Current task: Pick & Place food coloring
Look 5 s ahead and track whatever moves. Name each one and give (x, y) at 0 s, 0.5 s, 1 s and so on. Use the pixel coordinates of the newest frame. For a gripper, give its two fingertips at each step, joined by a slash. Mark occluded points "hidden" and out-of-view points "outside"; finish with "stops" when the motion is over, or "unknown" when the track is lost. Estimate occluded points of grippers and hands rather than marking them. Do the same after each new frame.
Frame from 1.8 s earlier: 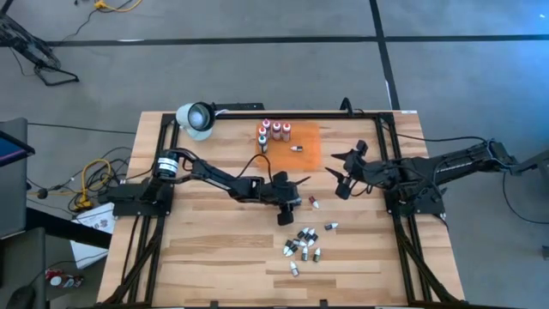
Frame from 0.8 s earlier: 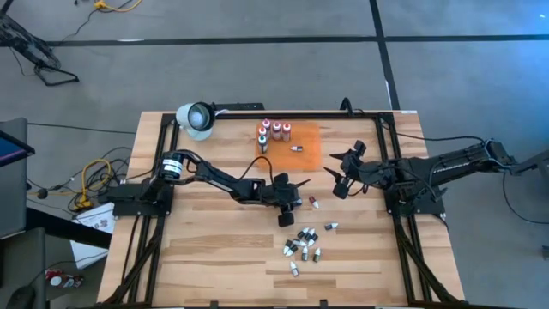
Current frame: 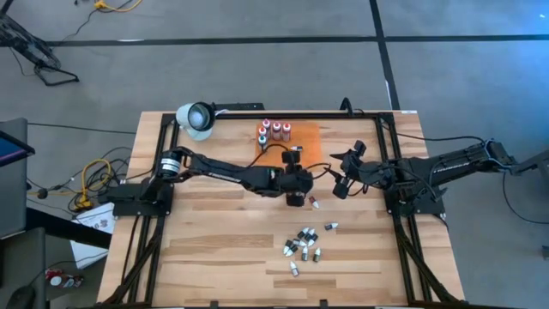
robot's left gripper: (304, 172)/(305, 176) (290, 140)/(290, 145) (285, 138)/(286, 144) (284, 147)/(285, 155) (269, 170)/(270, 178) (245, 160)/(245, 167) (236, 182)/(239, 188) (246, 195)/(248, 201) stops
robot's right gripper: (324, 167)/(329, 156) (324, 168)/(329, 156) (324, 168)/(329, 156) (324, 168)/(329, 157) (321, 169)/(326, 157) (314, 176)/(317, 165) (303, 172)/(307, 160) (309, 187)/(314, 177) (311, 199)/(317, 191) (311, 201)/(317, 193) (310, 205)/(316, 197)

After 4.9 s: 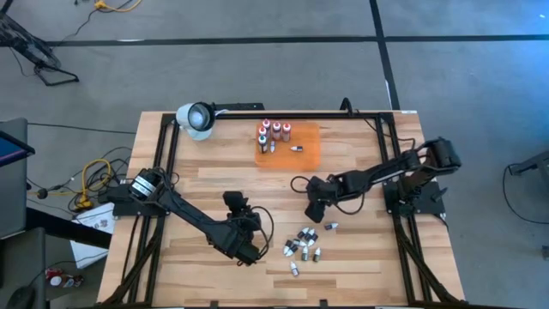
robot's left gripper: (246, 198)/(248, 204) (246, 198)/(248, 205) (246, 198)/(248, 205) (247, 197)/(249, 204) (250, 192)/(251, 198) (251, 192)/(253, 198) (252, 189)/(253, 195) (251, 191)/(252, 198) (273, 215)/(272, 222) (287, 242)/(283, 250) (295, 248)/(291, 256)
robot's right gripper: (310, 206)/(316, 197) (314, 205)/(318, 199) (311, 204)/(312, 200) (297, 199)/(298, 195) (295, 153)/(297, 149) (299, 145)/(301, 142) (299, 145)/(301, 141) (300, 152)/(304, 144) (318, 181)/(321, 172) (329, 204)/(332, 195) (336, 207)/(339, 198)

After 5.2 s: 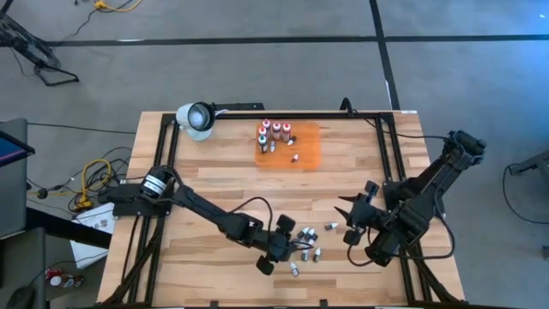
robot's left gripper: (295, 246)/(291, 254) (293, 241)/(290, 249) (293, 235)/(290, 243) (285, 229)/(285, 237) (280, 228)/(280, 237) (279, 223)/(278, 231) (266, 224)/(266, 232) (265, 228)/(265, 236) (264, 225)/(262, 238) (268, 223)/(264, 236) (273, 228)/(267, 240)

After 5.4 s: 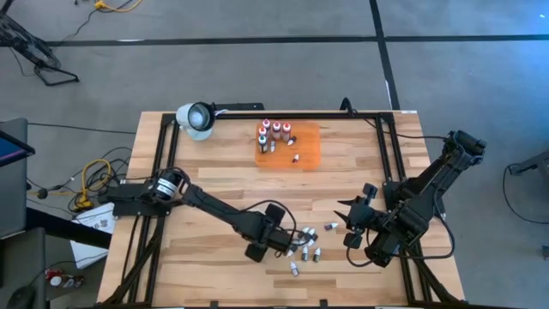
robot's left gripper: (273, 226)/(267, 239) (273, 226)/(266, 238) (271, 226)/(264, 238) (268, 229)/(265, 236) (268, 231)/(266, 235) (270, 222)/(269, 226) (269, 197)/(267, 201) (274, 162)/(273, 166) (287, 141)/(288, 146) (294, 138)/(295, 142) (298, 138)/(299, 142)

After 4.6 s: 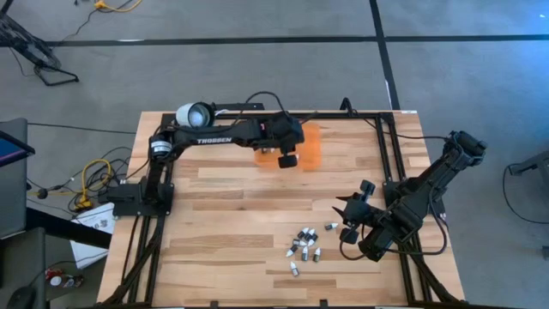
robot's left gripper: (295, 138)/(296, 142) (297, 139)/(298, 143) (294, 143)/(295, 148) (293, 142)/(295, 151) (258, 168)/(258, 177) (227, 191)/(227, 200) (237, 207)/(235, 217) stops
robot's right gripper: (333, 206)/(337, 198) (333, 206)/(336, 198) (333, 206)/(336, 198) (333, 207)/(336, 199) (329, 213)/(331, 205) (326, 218)/(328, 210) (330, 230)/(331, 222) (329, 229)/(329, 221) (328, 231)/(329, 221) (326, 231)/(327, 222) (327, 229)/(327, 225)

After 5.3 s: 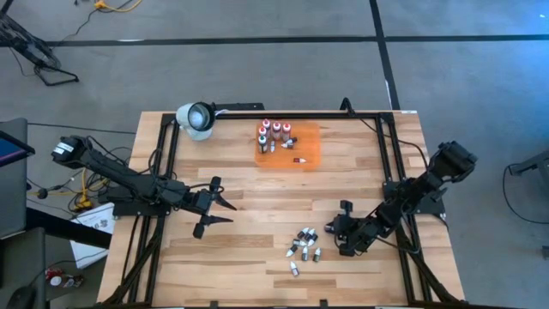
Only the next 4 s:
small dark food coloring bottle: (331, 227) (318, 214) (302, 191) (301, 161) hidden (297, 151) stops
robot's left gripper: (237, 210)/(234, 220) (238, 207)/(235, 218) (244, 199)/(243, 209) (244, 197)/(245, 208) (244, 197)/(245, 207) (244, 198)/(245, 207) (250, 205)/(250, 214) (277, 229)/(274, 239) (284, 244)/(281, 253)
robot's right gripper: (326, 229)/(326, 225) (313, 218)/(313, 214) (297, 193)/(298, 189) (295, 159)/(296, 155) (297, 151)/(299, 147) (297, 150)/(300, 145) (295, 156)/(299, 147) (306, 183)/(308, 173) (313, 192)/(315, 182)

